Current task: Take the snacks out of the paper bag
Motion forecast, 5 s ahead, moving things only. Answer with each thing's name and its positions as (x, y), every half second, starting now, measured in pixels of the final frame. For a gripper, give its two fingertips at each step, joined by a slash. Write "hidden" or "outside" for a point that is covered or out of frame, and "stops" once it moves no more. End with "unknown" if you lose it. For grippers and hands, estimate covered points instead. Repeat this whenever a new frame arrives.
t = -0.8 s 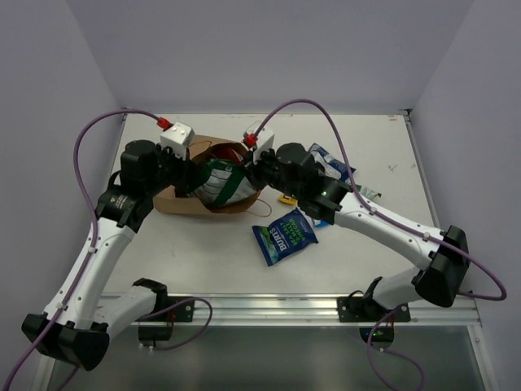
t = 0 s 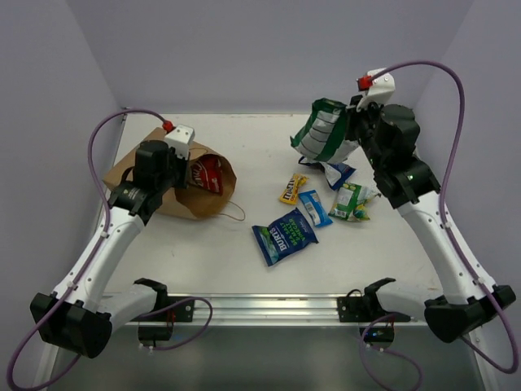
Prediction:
brown paper bag: (171, 176) (171, 178) (176, 180) (190, 181) (203, 182) (204, 183) (205, 183) (200, 176) (195, 169) (183, 176) (187, 179)
large dark green chip bag: (325, 132) (364, 106) (361, 151) (361, 154) stops
red and white Chuba chip bag: (194, 173) (194, 172) (198, 174) (207, 172) (216, 170) (217, 169) (217, 168) (236, 156) (255, 143) (295, 110) (287, 98)
robot's left gripper: (186, 168)/(186, 168) (187, 168)/(187, 168) (193, 170)/(193, 170) (195, 167)/(195, 167) (200, 164)/(200, 164) (201, 166)/(201, 166) (200, 164)/(200, 164) (197, 161)/(197, 161) (190, 159)/(190, 159) (184, 165)/(184, 165) (181, 163)/(181, 163)
robot's right gripper: (347, 107)/(347, 107) (377, 102)/(378, 102) (348, 167)/(360, 166) (274, 168)/(300, 158) (224, 188)/(244, 173) (223, 178)/(246, 164) (224, 175)/(247, 161) (235, 174)/(236, 173) (253, 159)/(254, 159) (310, 118)/(311, 117) (292, 99)/(293, 99)

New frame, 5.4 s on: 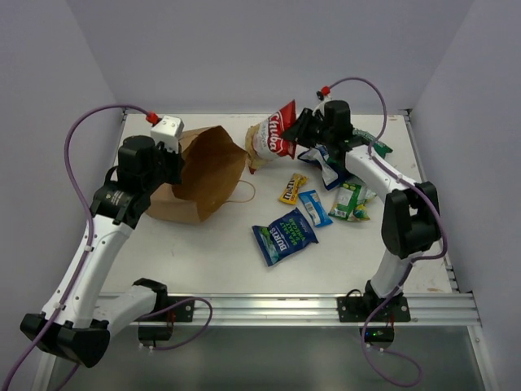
brown paper bag: (195, 175) (213, 158) (205, 148) (197, 139) (194, 133) (189, 140) stops
red and white Chuba chip bag: (272, 137) (282, 157) (284, 157) stops
robot's left gripper: (183, 161)/(183, 161) (189, 147)/(189, 147) (173, 128)/(173, 128) (171, 121)/(171, 121) (167, 115)/(167, 115) (161, 121)/(168, 117) (143, 128)/(166, 116) (119, 127)/(150, 120) (103, 149)/(144, 150) (93, 159)/(135, 157) (99, 162)/(140, 161)
robot's right gripper: (281, 135)/(286, 137) (307, 141)/(331, 148) (327, 171)/(354, 173) (329, 188)/(356, 188) (330, 189)/(357, 189) (329, 190)/(356, 190) (328, 192)/(355, 192) (347, 180)/(377, 179) (408, 182)/(449, 182) (438, 197)/(484, 197) (430, 196)/(475, 195)

